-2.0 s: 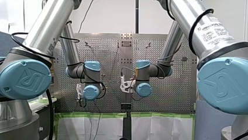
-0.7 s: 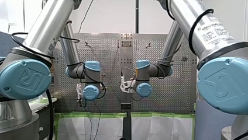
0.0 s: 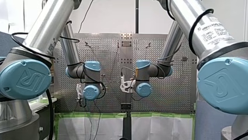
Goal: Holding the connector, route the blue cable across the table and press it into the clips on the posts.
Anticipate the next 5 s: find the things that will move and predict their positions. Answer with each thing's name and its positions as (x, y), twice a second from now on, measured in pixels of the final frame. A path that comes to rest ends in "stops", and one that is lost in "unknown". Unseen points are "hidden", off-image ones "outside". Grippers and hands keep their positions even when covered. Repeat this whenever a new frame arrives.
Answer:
blue cable: (95, 113) (95, 113) (95, 113) (95, 113) (95, 113) (95, 113) (92, 111) (90, 110) (91, 107) (92, 104) (91, 100)
robot's left gripper: (101, 85) (101, 85) (101, 85) (101, 85) (101, 85) (101, 85) (101, 84) (95, 85) (92, 80) (96, 72) (93, 66)
robot's right gripper: (132, 83) (132, 83) (132, 83) (132, 83) (132, 83) (133, 85) (133, 93) (133, 93) (133, 93) (129, 80) (123, 63)

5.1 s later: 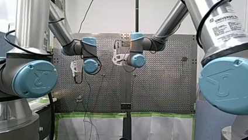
blue cable: (90, 99) (85, 96) (85, 94) (81, 92) stops
robot's left gripper: (93, 64) (88, 57) (85, 51) (80, 48) (80, 43) (76, 42) (80, 45) (80, 46) (80, 50) stops
robot's right gripper: (122, 60) (116, 51) (114, 54) (112, 47) (110, 48) (110, 45) (110, 47) (110, 46) (112, 45) (112, 42) (114, 37)

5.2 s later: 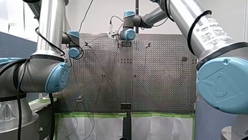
robot's left gripper: (79, 50) (72, 53) (76, 52) (79, 53) (81, 46) (86, 45) (89, 38) (92, 41) (93, 42) (92, 43) (91, 44)
robot's right gripper: (114, 36) (113, 35) (110, 43) (109, 47) (110, 48) (110, 48) (109, 49) (109, 49) (109, 49) (109, 49) (110, 51)

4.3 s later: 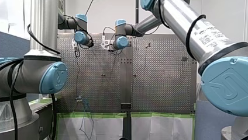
blue cable: (82, 90) (82, 90) (82, 90) (81, 90) (82, 88) (83, 87) (84, 85) (84, 84) (85, 83) (86, 82) (86, 80)
robot's left gripper: (92, 43) (91, 43) (92, 50) (93, 63) (96, 69) (96, 75) stops
robot's right gripper: (109, 49) (110, 50) (110, 56) (116, 66) (117, 70) (116, 75) (119, 75) (120, 75) (120, 76) (123, 78) (123, 75)

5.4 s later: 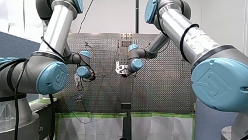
robot's left gripper: (94, 76) (96, 73) (95, 73) (105, 73) (109, 73) (111, 73) (112, 73) (114, 73) (112, 74) stops
robot's right gripper: (123, 75) (123, 74) (124, 71) (125, 72) (127, 72) stops

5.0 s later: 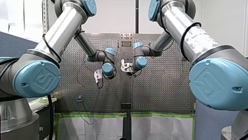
blue cable: (87, 79) (89, 78) (91, 75) (94, 72) (96, 70) (97, 70) (98, 69) (99, 68) stops
robot's left gripper: (111, 74) (110, 67) (109, 57) (110, 49) (111, 45) (112, 46) (112, 50) (110, 49) (110, 51) (110, 47) (110, 43)
robot's right gripper: (128, 73) (128, 66) (129, 54) (132, 39) (131, 38) (133, 42) (136, 45) (137, 47) (137, 47) (137, 46) (140, 42)

